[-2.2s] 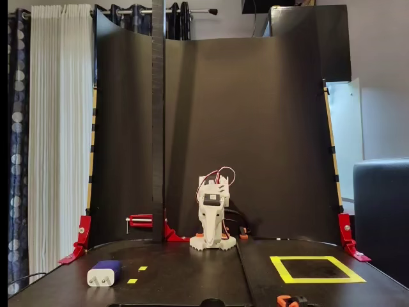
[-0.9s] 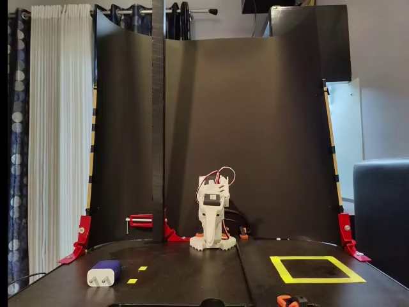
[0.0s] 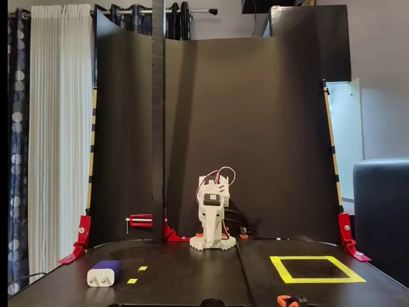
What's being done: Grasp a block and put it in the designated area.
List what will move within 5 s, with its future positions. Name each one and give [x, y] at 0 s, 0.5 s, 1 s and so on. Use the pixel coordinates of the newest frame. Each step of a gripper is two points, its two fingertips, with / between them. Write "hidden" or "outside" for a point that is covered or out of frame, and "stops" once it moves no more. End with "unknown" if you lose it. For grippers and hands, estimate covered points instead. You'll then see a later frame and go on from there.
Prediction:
gripper: [212, 249]/[212, 249] [212, 249]/[212, 249] [212, 249]/[212, 249] [210, 246]/[210, 246] [198, 225]/[198, 225] [183, 214]/[183, 214] [162, 227]/[162, 227] [136, 238]/[136, 238] [111, 243]/[111, 243] [99, 253]/[99, 253] [93, 251]/[126, 258]

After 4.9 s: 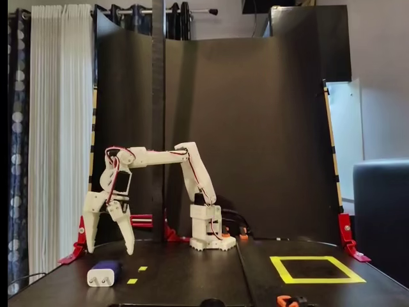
blue and white charger block: [105, 273] [105, 273] [105, 273] [105, 273] [101, 274] [107, 265] [121, 248] [145, 247] [201, 241] [260, 239] [289, 237]
gripper: [93, 251]/[126, 258] [89, 260]/[124, 268] [91, 273]/[125, 279] [90, 280]/[125, 286] [89, 283]/[111, 287] [94, 277]/[116, 280] [108, 253]/[131, 257] [131, 259]/[154, 261] [190, 250]/[216, 251] [249, 250]/[273, 250] [279, 247]/[301, 246]

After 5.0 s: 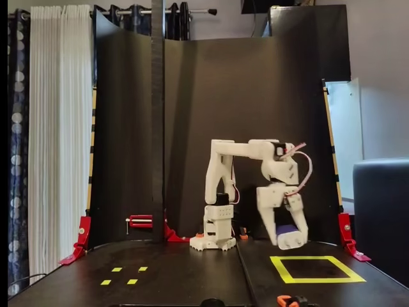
blue and white charger block: [289, 237] [303, 235] [306, 248] [307, 254] [307, 258] stops
gripper: [279, 247]/[301, 246] [293, 243]/[314, 242] [297, 256]/[317, 255] [297, 267]/[317, 267] [296, 268]/[316, 268] [296, 269]/[322, 269] [294, 266]/[321, 266] [295, 245]/[323, 243] [294, 242]/[302, 242] [295, 234]/[295, 234] [259, 202]/[259, 202]

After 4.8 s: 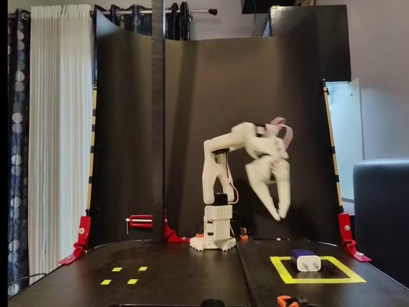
gripper: [279, 218]/[279, 218] [235, 176]/[235, 176] [213, 159]/[213, 159] [210, 176]/[210, 175] [212, 201]/[212, 201] [216, 227]/[216, 227] [216, 249]/[216, 247] stops

